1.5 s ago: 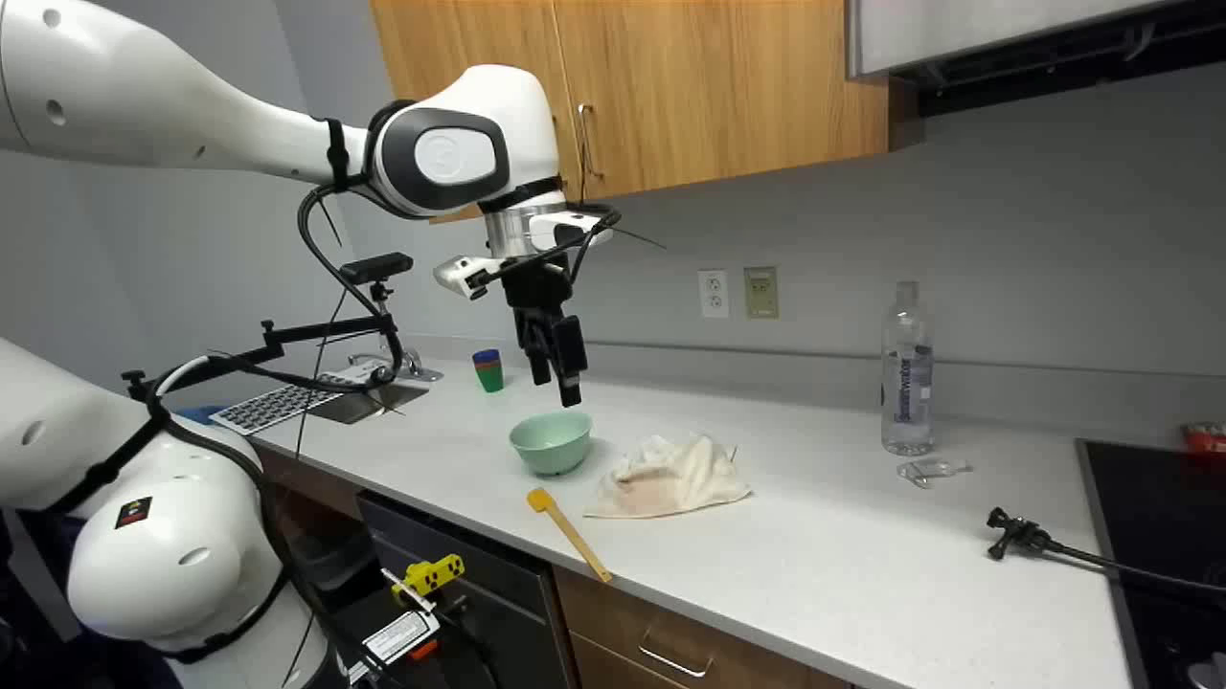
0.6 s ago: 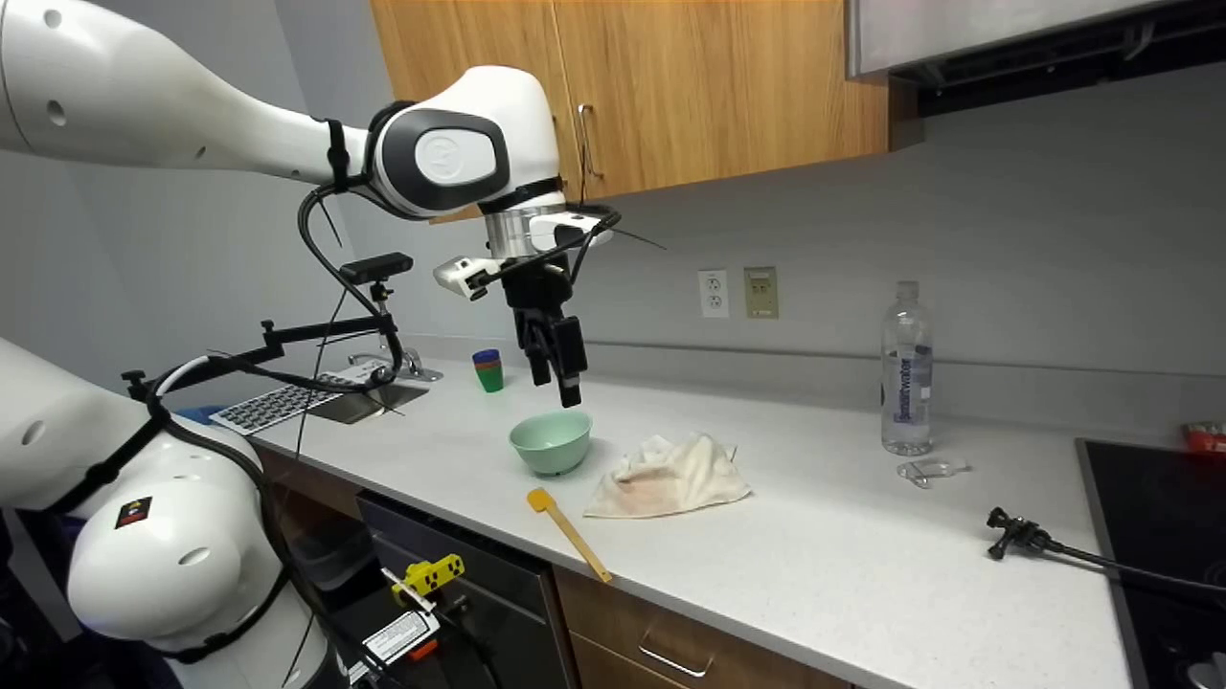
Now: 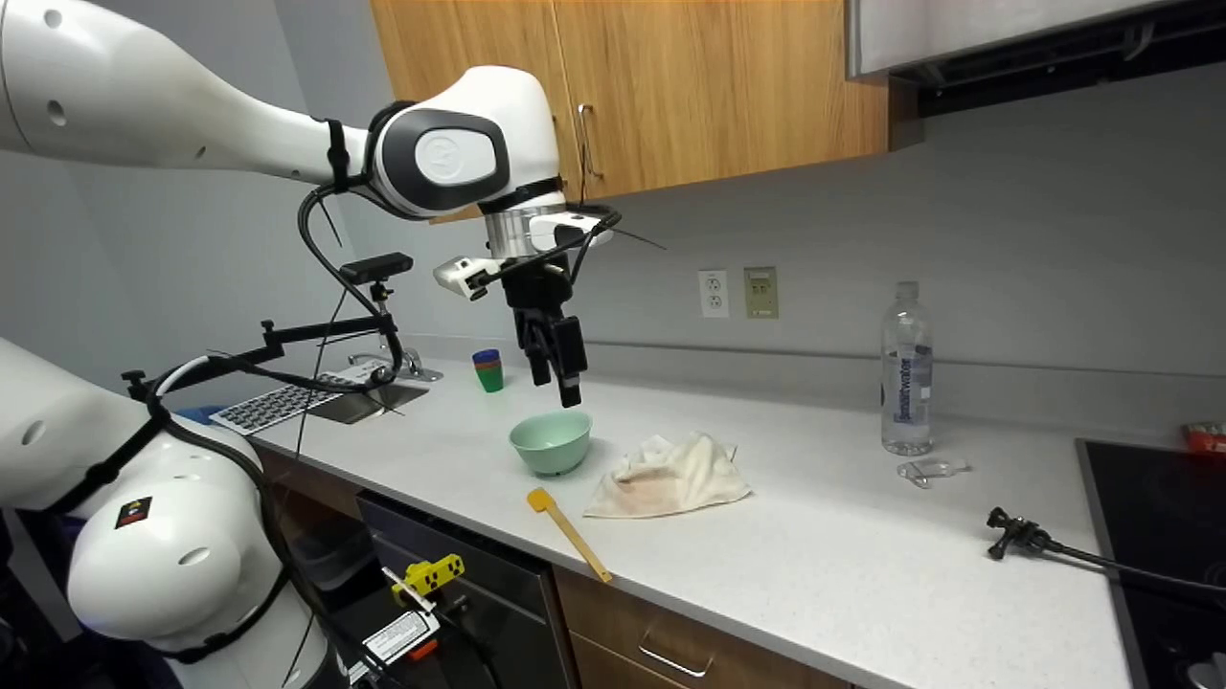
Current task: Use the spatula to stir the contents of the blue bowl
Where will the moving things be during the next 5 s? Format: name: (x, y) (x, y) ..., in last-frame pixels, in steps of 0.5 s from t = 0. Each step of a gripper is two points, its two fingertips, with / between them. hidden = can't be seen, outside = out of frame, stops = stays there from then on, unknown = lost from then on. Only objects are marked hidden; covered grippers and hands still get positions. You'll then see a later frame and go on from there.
gripper: (573, 404)/(546, 385) (573, 404)/(546, 385) (572, 405)/(543, 387) (558, 408)/(520, 393) (542, 419)/(492, 406) (542, 420)/(491, 407) (547, 424)/(492, 415) (545, 436)/(485, 433) (544, 441)/(485, 438) (547, 469)/(488, 470) (567, 469)/(509, 477)

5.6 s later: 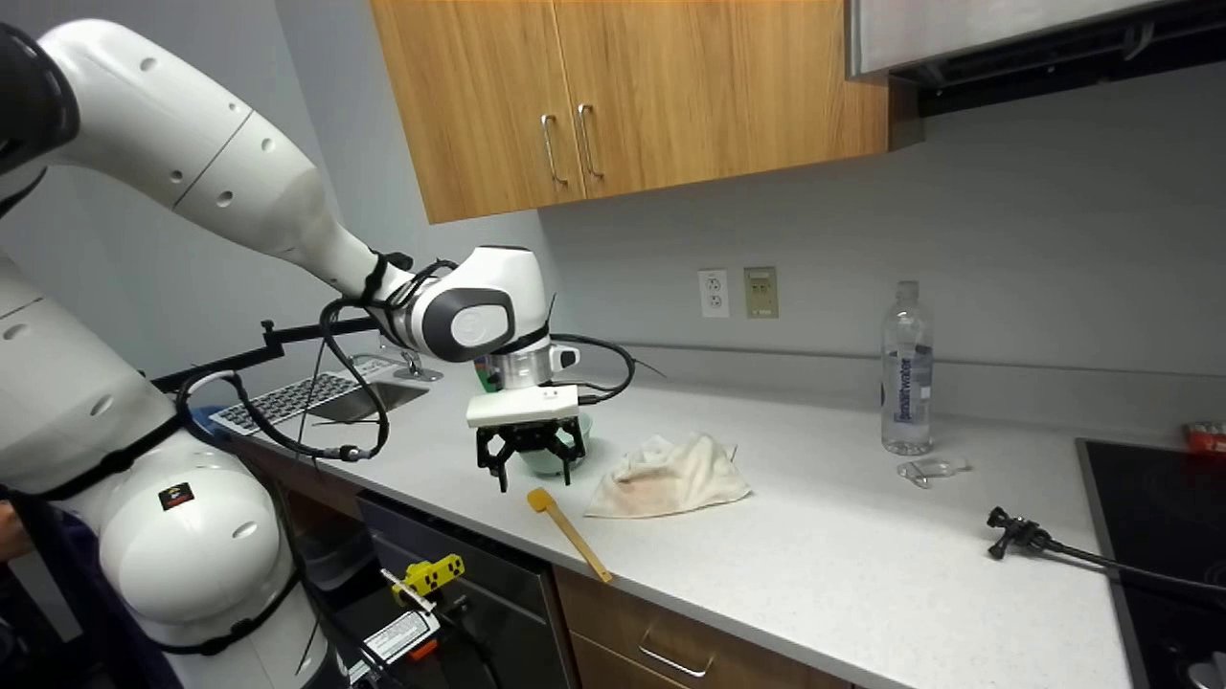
yellow spatula with wooden handle: (567, 530) (567, 530) (567, 530) (567, 530) (568, 525) (569, 518) (571, 512) (585, 477) (601, 438) stops
gripper: (567, 482)/(509, 489) (562, 499)/(506, 507) (563, 501)/(513, 513) (569, 514)/(524, 526) (569, 521)/(544, 528) (562, 523)/(552, 525) (573, 510)/(563, 514) (579, 465)/(570, 471) (598, 435)/(591, 442) (606, 422)/(600, 429) (596, 433)/(589, 439)

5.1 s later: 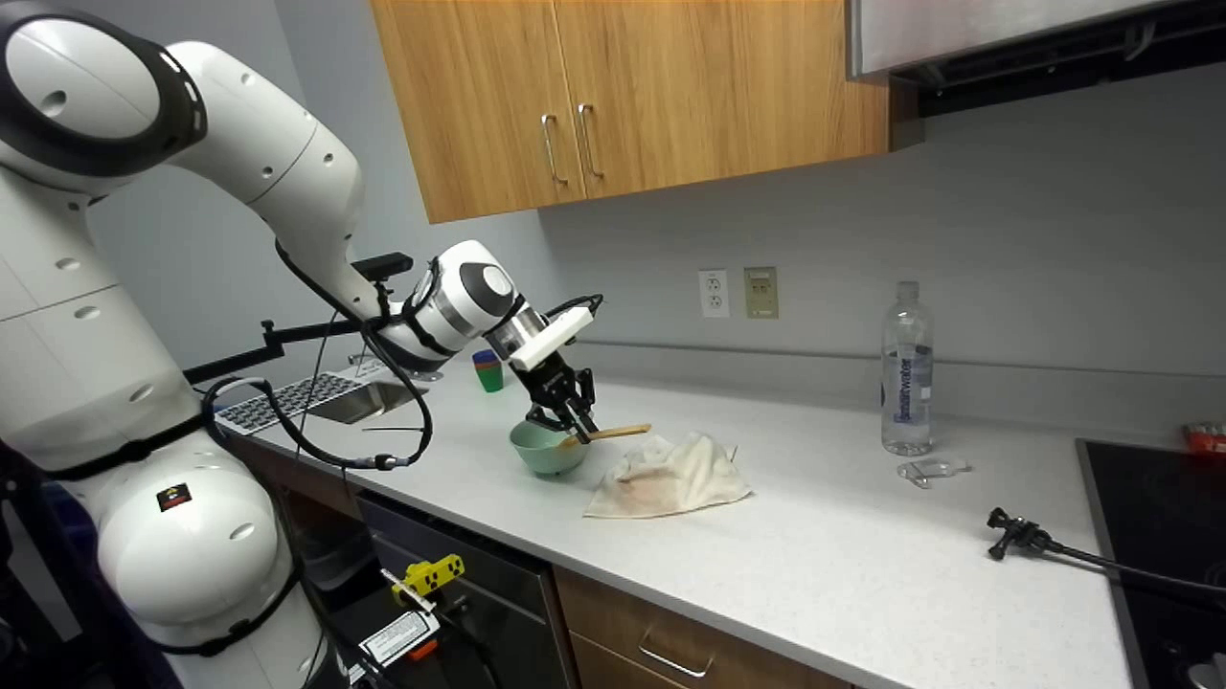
yellow spatula with wooden handle: (601, 434) (601, 435) (600, 436) (600, 436) (601, 426) (602, 392) (600, 367) (583, 371) (576, 381) (583, 392) (588, 399)
gripper: (596, 434)/(589, 440) (595, 434)/(588, 441) (595, 434)/(588, 441) (595, 434)/(588, 441) (596, 427)/(589, 434) (598, 392)/(592, 399) (593, 368)/(588, 375) (583, 371)/(579, 378) (565, 383)/(562, 389) (579, 391)/(576, 397) (580, 412)/(575, 417)

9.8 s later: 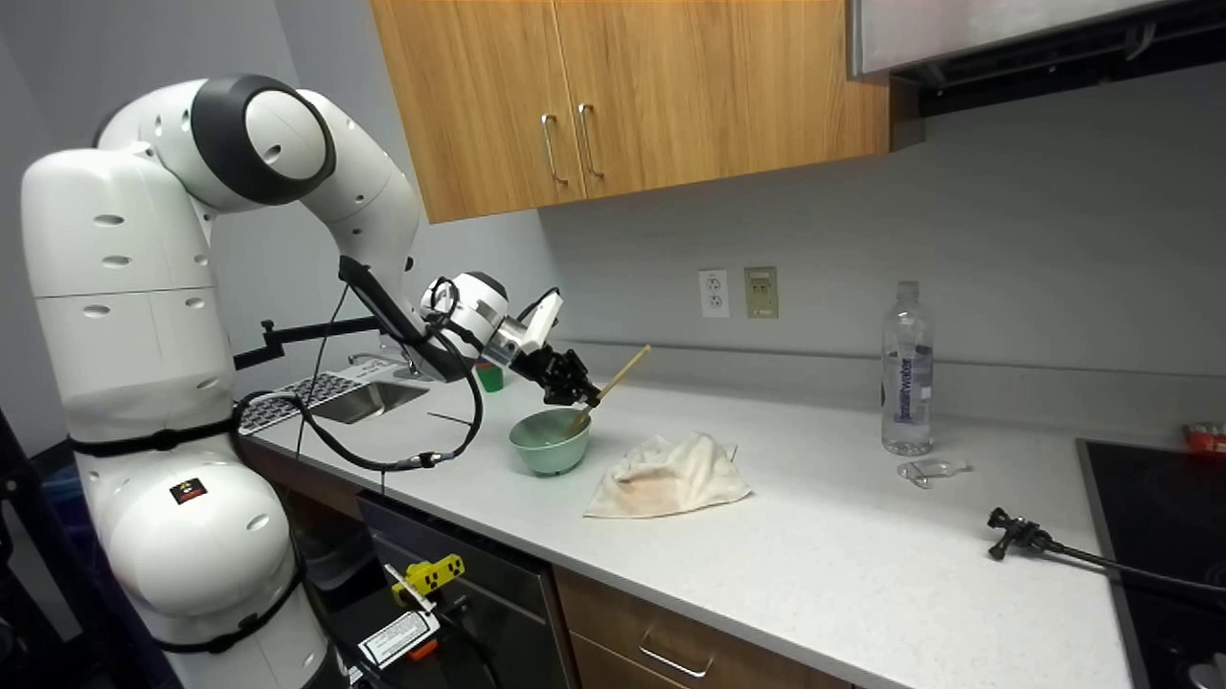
yellow spatula with wooden handle: (605, 390) (603, 392) (571, 419) (581, 416) (594, 398) (587, 403) (570, 415) (588, 399) (591, 388) (586, 395) (579, 406)
gripper: (599, 396)/(597, 402) (598, 396)/(596, 403) (563, 423)/(560, 429) (576, 419)/(573, 425) (590, 402)/(587, 409) (578, 407)/(575, 414) (559, 421)/(556, 427) (580, 404)/(578, 411) (588, 390)/(586, 397) (574, 403)/(572, 409) (569, 412)/(566, 418)

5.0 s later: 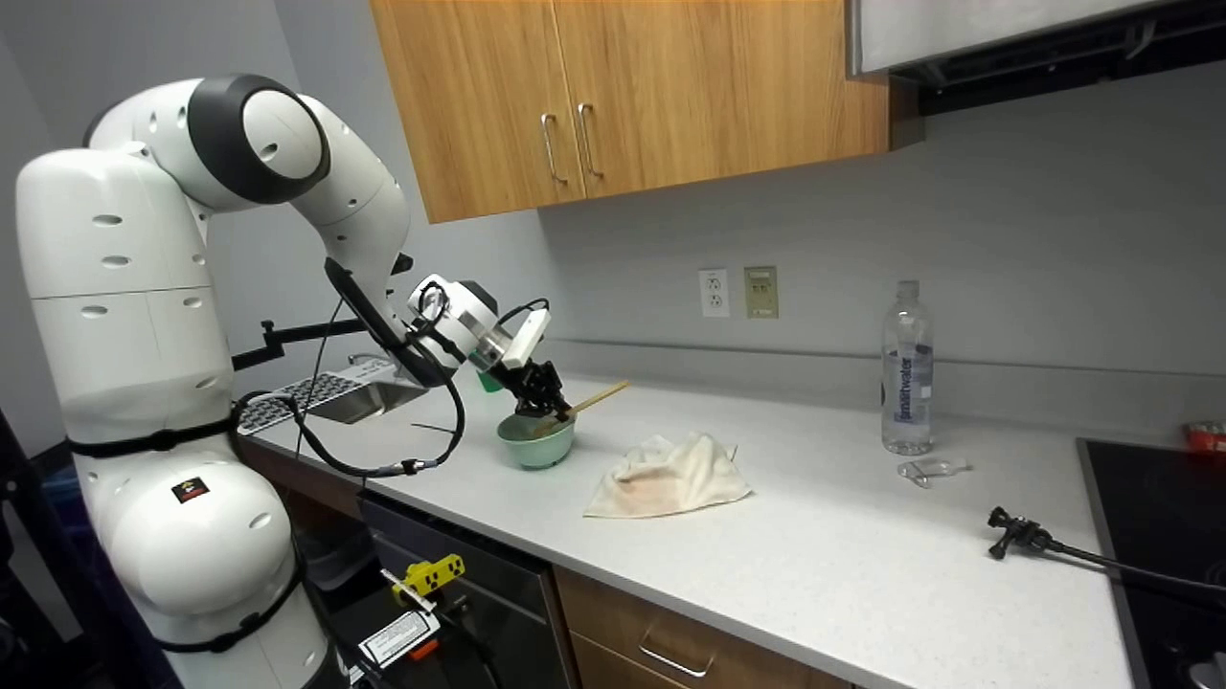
gripper: (569, 412)/(566, 418) (580, 408)/(577, 414) (583, 403)/(580, 410) (578, 402)/(575, 409) (569, 411)/(566, 417) (571, 421)/(568, 427) (585, 401)/(583, 408) (587, 391)/(585, 397) (569, 403)/(567, 410) (561, 413)/(558, 419) (584, 401)/(581, 408)

